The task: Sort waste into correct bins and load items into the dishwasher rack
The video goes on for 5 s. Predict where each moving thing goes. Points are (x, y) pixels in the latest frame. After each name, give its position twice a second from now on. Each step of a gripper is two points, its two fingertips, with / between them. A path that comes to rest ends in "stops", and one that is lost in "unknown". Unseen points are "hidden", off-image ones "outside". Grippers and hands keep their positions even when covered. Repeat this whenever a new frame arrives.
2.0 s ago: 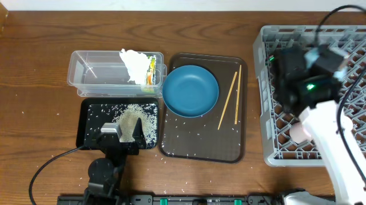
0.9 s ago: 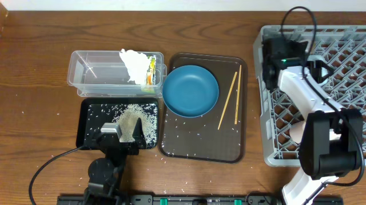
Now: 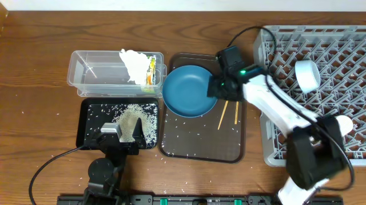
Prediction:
dark blue plate: (190, 91) (194, 89) (286, 66) (359, 53) (356, 64) (356, 52) (327, 51) (313, 49) (349, 55) hidden (353, 60)
right gripper: (213, 93)/(220, 91) (217, 93)/(221, 92) (291, 72)/(295, 73) (350, 57)/(354, 60) (349, 61)/(354, 65) (350, 55)/(355, 57) (334, 59)/(339, 60) (327, 59)/(332, 60) (344, 56)/(349, 57) (355, 56)/(361, 57) (348, 55)/(354, 57)

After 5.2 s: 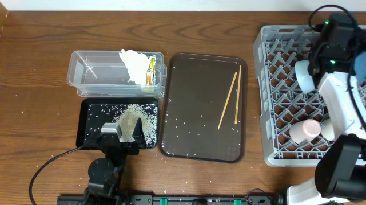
dark blue plate: (353, 60) (342, 63) stops
wooden chopstick: (228, 101) (228, 101) (228, 101) (228, 101) (230, 101) (248, 83) (275, 66) (273, 79) (272, 84) stops
wooden chopstick: (238, 95) (238, 95) (238, 95) (238, 95) (238, 96) (240, 100) (240, 100) (240, 100) (240, 100) (237, 101) (266, 73)
right gripper: (345, 55)/(351, 56) (314, 46)/(334, 42) (264, 61)/(283, 57) (240, 83)/(253, 83) (229, 98)/(234, 99) (246, 86)/(250, 86) (266, 75)/(272, 75) (248, 87)/(258, 86) (238, 94)/(247, 94) (234, 98)/(239, 98) (264, 78)/(268, 78)

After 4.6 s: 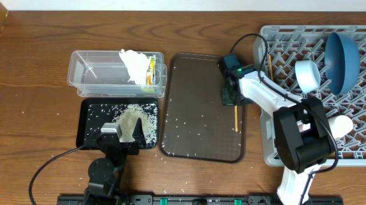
wooden chopstick: (236, 101) (274, 66) (274, 78) hidden (272, 83) stops
right gripper: (234, 99)/(238, 99) (272, 73)/(276, 73) (272, 76)/(278, 76) (231, 90)/(257, 79) (233, 117)/(268, 103) (241, 122)/(276, 109) (248, 121)/(282, 111) (254, 121)/(288, 113) stops

